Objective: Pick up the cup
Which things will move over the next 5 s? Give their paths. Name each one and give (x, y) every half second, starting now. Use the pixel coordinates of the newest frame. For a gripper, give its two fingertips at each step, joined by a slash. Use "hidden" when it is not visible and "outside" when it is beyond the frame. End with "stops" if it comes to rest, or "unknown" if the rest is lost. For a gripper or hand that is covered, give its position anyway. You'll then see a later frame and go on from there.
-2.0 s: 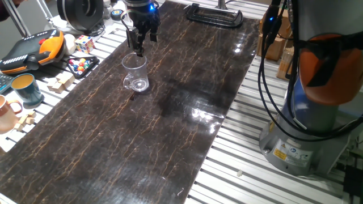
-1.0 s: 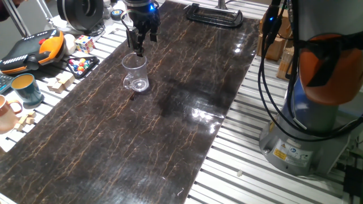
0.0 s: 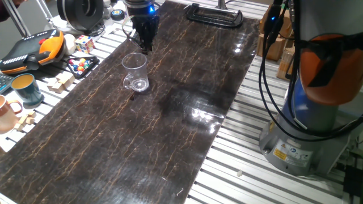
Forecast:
gripper: (146, 54)/(150, 51) (146, 55)/(146, 55) (143, 58)/(143, 58) (142, 62)/(142, 62) (139, 66)/(139, 66) (134, 71)/(134, 71) (132, 73)/(132, 73) (132, 74)/(132, 74) (132, 74)/(132, 74) (131, 75)/(131, 75) (124, 77)/(130, 78)

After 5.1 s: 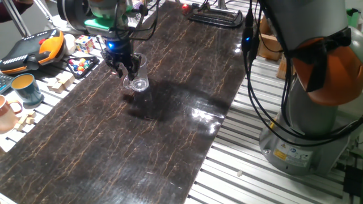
clear glass mug: (136, 73) (136, 73) (136, 73) (136, 73) (136, 73) (136, 73) (136, 72) (136, 72) (136, 68) (136, 60) (137, 57)
gripper: (122, 77)/(130, 79) (118, 81)/(127, 84) (117, 82)/(126, 86) (119, 82)/(127, 86) (120, 82)/(128, 85) (121, 83)/(128, 86) (121, 84)/(128, 87) (124, 84)/(128, 86) (125, 81)/(129, 82) (127, 74)/(131, 75) (129, 70)/(134, 70)

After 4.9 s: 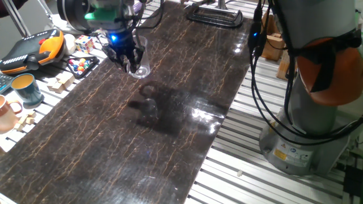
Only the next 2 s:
clear glass mug: (137, 57) (136, 55) (133, 53) (127, 47) (126, 43)
gripper: (128, 71)/(132, 72) (130, 69)/(135, 69) (130, 69)/(136, 68) (128, 63)/(133, 62) (128, 58)/(133, 56)

